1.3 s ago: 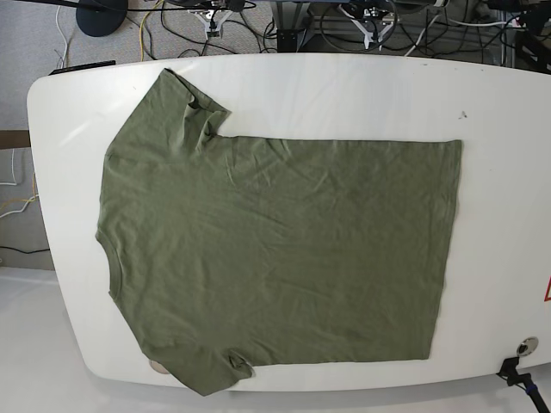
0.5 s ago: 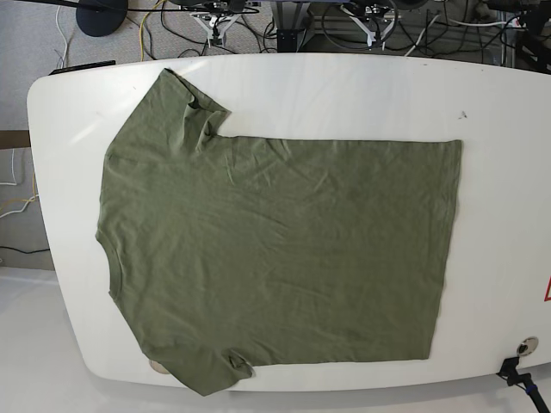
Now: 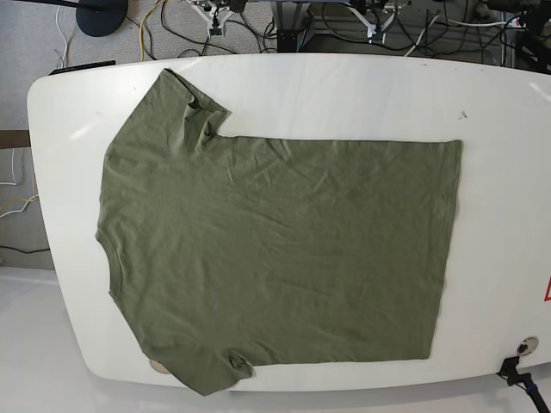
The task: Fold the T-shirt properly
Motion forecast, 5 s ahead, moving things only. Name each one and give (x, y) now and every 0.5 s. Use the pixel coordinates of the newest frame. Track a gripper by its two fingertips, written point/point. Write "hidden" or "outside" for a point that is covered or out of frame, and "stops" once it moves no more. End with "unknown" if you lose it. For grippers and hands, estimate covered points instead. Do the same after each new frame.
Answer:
robot's left gripper: (374, 15)/(363, 15) (381, 5)/(362, 5) outside (404, 0)/outside (417, 69)/(387, 65) (468, 125)/(441, 129) (473, 139)/(447, 144) (473, 141)/(448, 146) (474, 148)/(448, 153) (468, 152)/(434, 159) (480, 148)/(451, 160)
robot's right gripper: (225, 4)/(224, 4) outside outside outside (207, 54)/(182, 56) (181, 111)/(160, 104) (147, 100)/(136, 88) (163, 100)/(153, 88) (166, 98)/(165, 96) (167, 98)/(167, 97) (167, 101)/(167, 101)

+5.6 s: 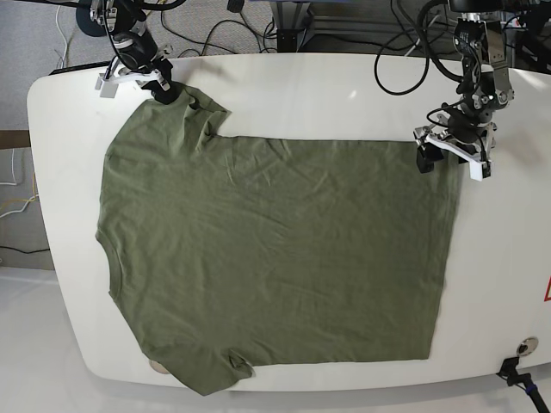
olive green T-shirt: (267, 241) (268, 241) (268, 228) (273, 225) (279, 225) (284, 227) (286, 233) (289, 239) stops
robot's left gripper: (458, 164)/(427, 172) (438, 168)/(437, 168) (436, 161)/(436, 161) (458, 106)/(457, 106) (450, 173)/(449, 173) (443, 194)/(443, 194) (446, 212)/(445, 213) (461, 215)/(460, 215) (461, 223)/(460, 224) (526, 230)/(503, 247) (516, 224)/(485, 228)
robot's right gripper: (167, 101)/(167, 100) (167, 101)/(167, 101) (167, 92)/(167, 91) (168, 48)/(167, 47) (152, 139)/(152, 139) (146, 194)/(146, 193) (164, 230)/(163, 230) (161, 241)/(160, 241) (160, 245)/(160, 244) (161, 269)/(150, 250) (137, 221)/(111, 213)

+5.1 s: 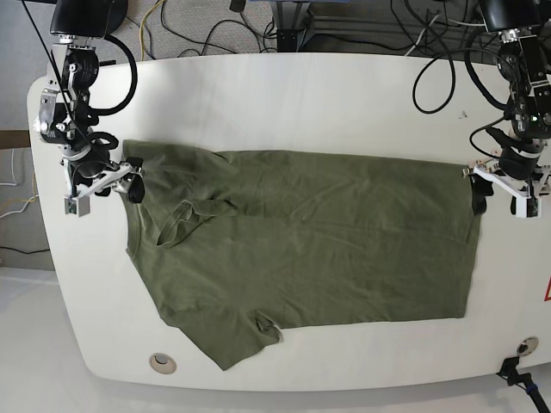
olive green T-shirt: (290, 241) (290, 241) (289, 242) (290, 242) (293, 228) (280, 188) (283, 163) stops
robot's left gripper: (513, 217)/(481, 218) (508, 207)/(475, 205) (510, 200)/(480, 201) (489, 191)/(461, 192) (472, 185)/(471, 185) (460, 130)/(459, 130) (464, 99)/(462, 98) (511, 141)/(470, 134) (518, 230)/(481, 234) (493, 233)/(460, 240) (479, 238)/(458, 242)
robot's right gripper: (140, 206)/(113, 199) (145, 183)/(116, 178) (134, 181)/(132, 180) (145, 180)/(143, 180) (152, 171)/(150, 171) (120, 116)/(118, 116) (117, 96)/(115, 96) (128, 117)/(106, 117) (123, 202)/(102, 199) (122, 220)/(103, 215) (142, 262)/(123, 258)

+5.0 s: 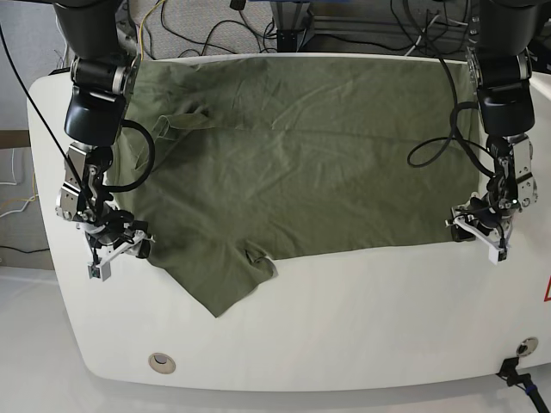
olive green T-shirt: (283, 163) (283, 163) (283, 163) (284, 161) (285, 159) (286, 142) (290, 128) (288, 120) stops
robot's left gripper: (479, 238)/(458, 242) (468, 238)/(467, 238) (468, 238)/(467, 238) (467, 244)/(466, 245) (462, 238)/(462, 238) (481, 227)/(480, 227) (497, 206)/(496, 206) (495, 179)/(494, 179) (532, 167)/(490, 164) (524, 195)/(480, 191) (522, 191)/(478, 188)
robot's right gripper: (142, 262)/(123, 258) (162, 272)/(144, 267) (177, 272)/(162, 267) (169, 269)/(168, 269) (153, 250)/(152, 250) (145, 225)/(144, 226) (141, 190)/(140, 190) (147, 159)/(146, 159) (156, 145)/(134, 150) (147, 216)/(125, 217) (180, 206)/(161, 204)

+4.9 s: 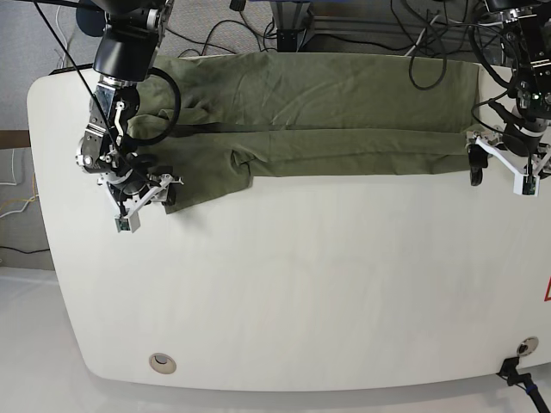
olive green T-shirt: (288, 119) (288, 117) (289, 117) (289, 115) (289, 115) (289, 115) (290, 135) (290, 162) stops
robot's left gripper: (522, 192)/(478, 189) (522, 188)/(479, 185) (506, 184)/(464, 179) (501, 186)/(458, 181) (499, 187)/(457, 181) (453, 160)/(452, 160) (426, 149)/(426, 149) (438, 184)/(430, 182) (492, 211)/(449, 208) (490, 203)/(448, 201) (474, 202)/(466, 201)
robot's right gripper: (171, 205)/(152, 203) (199, 200)/(197, 200) (205, 176)/(204, 176) (207, 109)/(206, 110) (199, 140)/(176, 154) (195, 139)/(195, 139) (179, 142)/(179, 142) (175, 175)/(175, 175) (185, 175)/(184, 175) stops

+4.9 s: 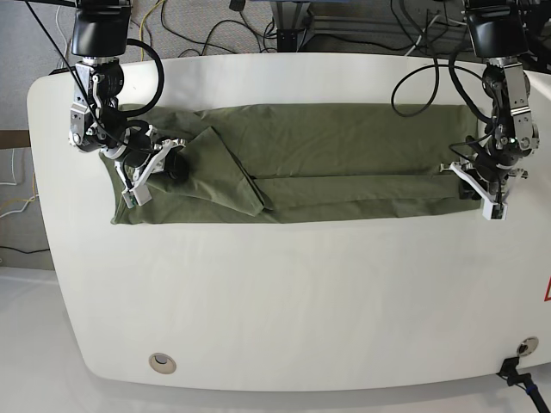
olive green T-shirt: (292, 163) (292, 163) (292, 163) (293, 163) (293, 163) (294, 163) (294, 163) (292, 161) (257, 163) (240, 163) (240, 165)
robot's left gripper: (474, 203)/(466, 202) (496, 186)/(487, 186) (491, 153)/(483, 152) (499, 222)/(476, 219) (464, 173)/(442, 168) (507, 187)/(484, 182) (494, 162)/(460, 166) (445, 173)/(438, 174) (342, 177)/(340, 176) (284, 181)/(283, 180) (270, 197)/(262, 196)
robot's right gripper: (184, 174)/(183, 175) (184, 174)/(184, 174) (184, 174)/(184, 174) (186, 174)/(186, 174) (187, 174)/(186, 174) (187, 174)/(187, 174) (188, 174)/(187, 174) (188, 174)/(187, 174) (191, 174)/(190, 174) (196, 174)/(195, 174) (199, 174)/(198, 174)

